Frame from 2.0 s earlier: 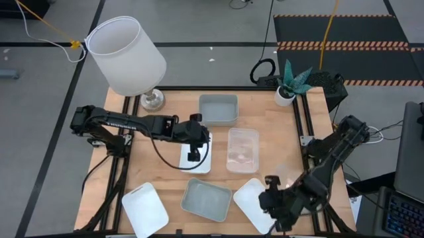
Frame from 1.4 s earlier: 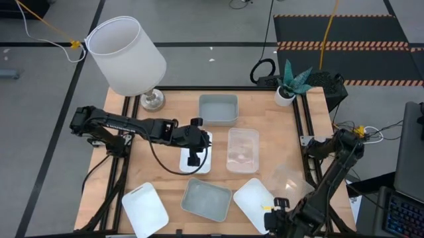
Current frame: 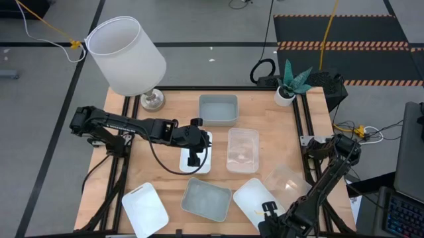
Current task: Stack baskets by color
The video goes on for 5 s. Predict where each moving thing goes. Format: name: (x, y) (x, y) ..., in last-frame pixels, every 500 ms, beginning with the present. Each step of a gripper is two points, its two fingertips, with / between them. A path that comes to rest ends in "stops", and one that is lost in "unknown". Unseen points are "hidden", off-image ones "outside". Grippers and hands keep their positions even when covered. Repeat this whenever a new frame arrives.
white plastic basket: (259, 206) (263, 209) (263, 210) (258, 208) (253, 199) (248, 192) (245, 187) (242, 184) (239, 182) (238, 180) (236, 175)
robot's left gripper: (211, 144)/(211, 146) (211, 144)/(211, 146) (211, 148)/(211, 150) (218, 159)/(215, 167) (219, 173)/(213, 183) (223, 187)/(217, 196) (222, 183)/(215, 191) (222, 185)/(217, 189) (218, 186)/(217, 187) (216, 184)/(216, 184) (216, 177)/(216, 177)
robot's right gripper: (267, 234)/(266, 231) outside outside (275, 235)/(275, 235) (269, 223)/(269, 223) (266, 217)/(266, 217) (263, 213)/(263, 213) (259, 208)/(259, 208) (257, 206)/(256, 205) (250, 209)/(245, 201) (244, 205)/(240, 190)

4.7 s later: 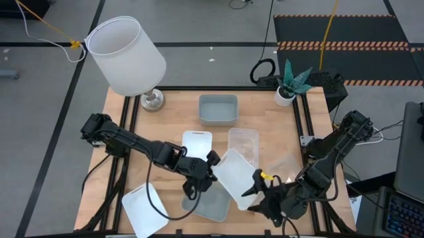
white plastic basket: (237, 178) (235, 172) (234, 165) (228, 155) (217, 141) (205, 129) (188, 125) (186, 126) (197, 135) (208, 144) (206, 145)
robot's left gripper: (217, 179)/(217, 180) (216, 176)/(216, 176) (215, 174)/(215, 174) (211, 167)/(211, 167) (206, 157)/(206, 157) (197, 154)/(197, 154) (183, 146)/(183, 146) (189, 150)/(189, 150) (204, 159)/(204, 159) (209, 165)/(209, 165) (206, 168)/(207, 168)
robot's right gripper: (246, 207)/(241, 195) (242, 203)/(239, 187) (234, 191)/(234, 170) (236, 190)/(237, 169) (243, 185)/(246, 165) (254, 176)/(259, 158) (253, 171)/(257, 154) (252, 171)/(256, 155) (250, 173)/(254, 157) (251, 171)/(254, 157) (258, 164)/(261, 150)

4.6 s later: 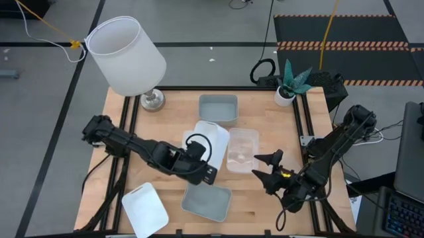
white plastic basket: (210, 145) (205, 145) (199, 145) (194, 145) (193, 149) (193, 150) (192, 151) (192, 151) (192, 151) (195, 152) (199, 153)
robot's left gripper: (211, 167)/(211, 167) (205, 166)/(206, 166) (201, 163)/(202, 163) (202, 160)/(202, 161) (200, 160)/(204, 161) (205, 151)/(209, 155) (199, 133)/(201, 143) (199, 121)/(199, 131) (199, 125)/(199, 129) (197, 128)/(197, 129) (197, 130)/(197, 130)
robot's right gripper: (252, 170)/(254, 156) (259, 163)/(262, 149) (261, 163)/(264, 148) (261, 163)/(264, 148) (261, 163)/(264, 148) (261, 165)/(263, 150) (260, 160)/(262, 145) (258, 152)/(260, 138) (257, 147)/(260, 133) stops

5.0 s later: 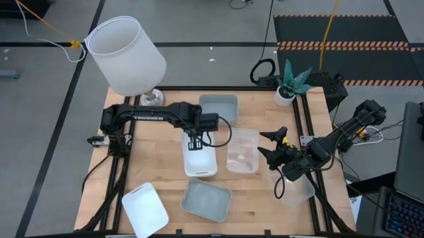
robot's left gripper: (197, 130)/(197, 130) (201, 131)/(201, 131) (201, 130)/(201, 130) (197, 132)/(197, 132) (199, 132)/(199, 132) (201, 129)/(201, 133) (195, 124)/(196, 133) (187, 151)/(189, 158) (183, 148)/(189, 151) (179, 146)/(185, 147) (181, 143)/(182, 143)

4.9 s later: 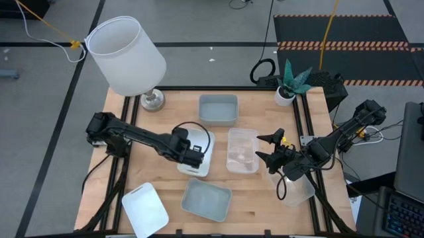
white plastic basket: (195, 155) (194, 154) (192, 154) (190, 155) (190, 151) stops
robot's left gripper: (181, 145)/(182, 145) (178, 140)/(178, 140) (177, 140)/(177, 140) (177, 141)/(177, 141) (177, 138)/(177, 138) (177, 136)/(178, 136) (176, 134)/(181, 136) (194, 156)/(196, 162) (181, 159)/(182, 170) (183, 161)/(184, 169) (180, 166)/(180, 171)

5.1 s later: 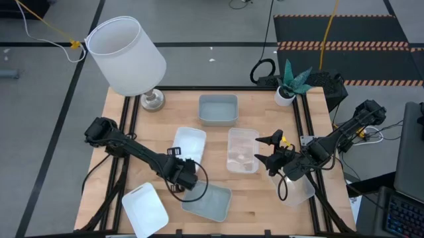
white plastic basket: (188, 149) (179, 148) (187, 147) stops
white plastic basket: (188, 151) (180, 149) (187, 148) stops
robot's left gripper: (180, 167)/(181, 170) (181, 168)/(181, 170) (185, 166)/(185, 167) (186, 163)/(186, 165) (189, 160)/(189, 169) (199, 158)/(201, 165) (199, 164)/(201, 170) (206, 178)/(207, 183) (207, 177)/(208, 183) (208, 174)/(209, 180) (209, 173)/(210, 179)
robot's right gripper: (254, 154)/(255, 139) (254, 154)/(255, 139) (254, 154)/(255, 139) (254, 154)/(255, 139) (254, 154)/(255, 139) (251, 164)/(252, 147) (241, 199)/(237, 180) (235, 224)/(226, 208) (234, 216)/(225, 204) (229, 210)/(223, 201) (230, 204)/(227, 201)

